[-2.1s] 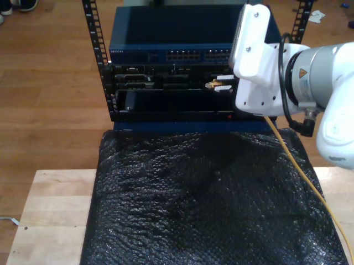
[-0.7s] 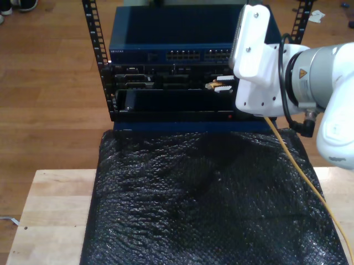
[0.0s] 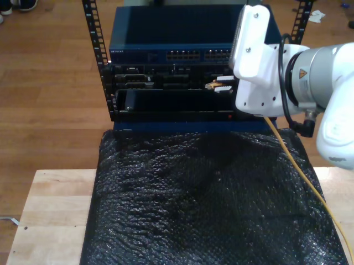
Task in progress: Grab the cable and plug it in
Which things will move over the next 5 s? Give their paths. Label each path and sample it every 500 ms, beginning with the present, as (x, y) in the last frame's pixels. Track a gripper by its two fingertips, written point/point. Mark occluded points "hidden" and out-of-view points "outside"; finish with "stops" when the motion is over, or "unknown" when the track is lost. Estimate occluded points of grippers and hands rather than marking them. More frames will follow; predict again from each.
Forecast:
yellow ethernet cable: (292, 161) (292, 162) (292, 160) (293, 156) (294, 159) (295, 160) (295, 152) (290, 150) (292, 148) (293, 146) (296, 147)
robot gripper: (217, 78)/(215, 89) (217, 82)/(214, 93) (220, 83)/(218, 94) (226, 82)/(224, 93) (228, 89)/(226, 98) (229, 85)/(227, 94) (229, 76)/(228, 84) (223, 78)/(221, 86) (226, 76)/(225, 84) (228, 70)/(226, 79) (231, 69)/(230, 78)

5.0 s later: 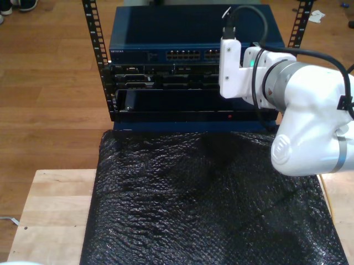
yellow ethernet cable: (296, 147) (295, 146) (291, 144) (292, 143) (294, 145) (296, 146) (298, 148) (298, 146) (299, 143) (301, 141) (300, 140)
robot gripper: (231, 70)/(230, 78) (229, 66)/(229, 75) (226, 61)/(226, 69) (228, 58)/(228, 64) (232, 59)/(231, 66) (235, 64)/(234, 70) (237, 66)/(236, 71) (239, 62)/(236, 67) (242, 58)/(240, 63) (249, 55)/(246, 59) (250, 53)/(249, 57)

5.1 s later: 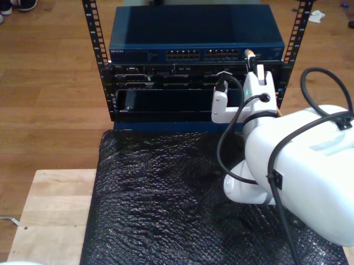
yellow ethernet cable: (300, 140) (295, 139) (292, 139) (292, 140) (291, 141) (289, 142) (288, 140) stops
robot gripper: (251, 53)/(249, 57) (244, 52)/(243, 56) (243, 52)/(242, 56) (243, 54)/(242, 58) (243, 56)/(242, 60) (240, 57)/(239, 61) (238, 56)/(237, 60) stops

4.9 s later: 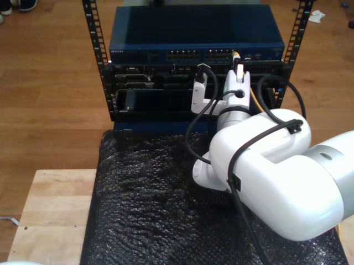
robot gripper: (236, 54)/(236, 58) (238, 55)/(237, 59) (237, 54)/(237, 58) (237, 54)/(236, 57) (237, 54)/(236, 57) (238, 54)/(237, 58) (238, 52)/(237, 56) (236, 52)/(236, 56) (232, 52)/(231, 59) (231, 53)/(229, 62) (242, 52)/(241, 62)

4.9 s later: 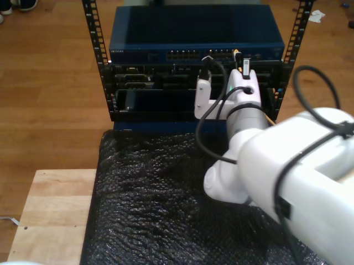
robot gripper: (239, 52)/(237, 62) (257, 51)/(254, 61) (308, 74)/(305, 87) outside outside outside outside outside outside outside outside

